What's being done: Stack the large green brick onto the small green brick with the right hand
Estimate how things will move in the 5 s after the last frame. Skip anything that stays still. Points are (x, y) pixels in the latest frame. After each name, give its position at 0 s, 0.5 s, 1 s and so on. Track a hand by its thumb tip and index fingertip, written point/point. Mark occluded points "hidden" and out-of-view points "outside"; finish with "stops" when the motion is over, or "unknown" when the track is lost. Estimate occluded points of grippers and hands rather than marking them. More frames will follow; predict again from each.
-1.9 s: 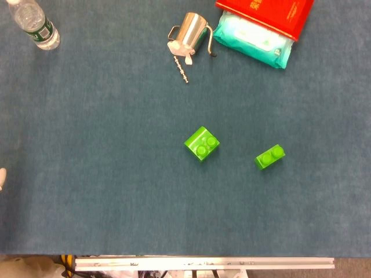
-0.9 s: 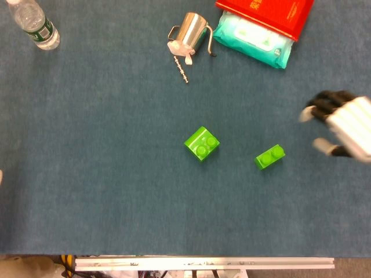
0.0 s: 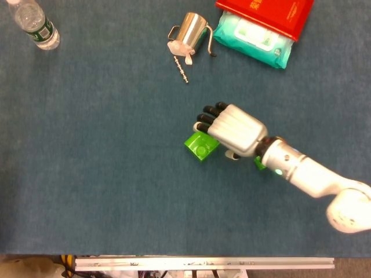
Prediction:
large green brick: (202, 144) (202, 144) (201, 144) (209, 134) (250, 136) (269, 145) (272, 148) (273, 149) stops
right robot hand: (227, 153)/(196, 129) (218, 154)/(188, 130) (212, 155)/(183, 132) (220, 146)/(193, 122) (262, 148)/(237, 120) (282, 157)/(260, 128) (284, 160)/(263, 133) (284, 161)/(264, 135) stops

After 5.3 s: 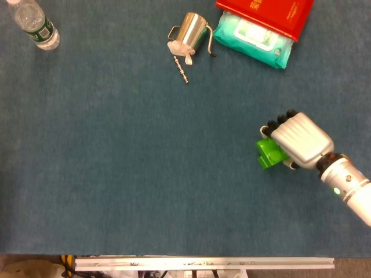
large green brick: (273, 149) (275, 148) (276, 148) (277, 148) (276, 147) (277, 148) (277, 148) (275, 146) (266, 134) (257, 120) (256, 119)
small green brick: (272, 157) (275, 156) (276, 155) (277, 155) (277, 155) (277, 155) (278, 155) (276, 154) (271, 147) (268, 135) (267, 133)
right robot hand: (284, 161)/(264, 134) (286, 160)/(266, 133) (287, 160)/(267, 132) (288, 160)/(268, 132) (287, 159)/(268, 132) (288, 160)/(269, 132) (288, 160)/(269, 133) (288, 159)/(266, 130) (290, 155)/(265, 121) (312, 143)/(290, 103) outside

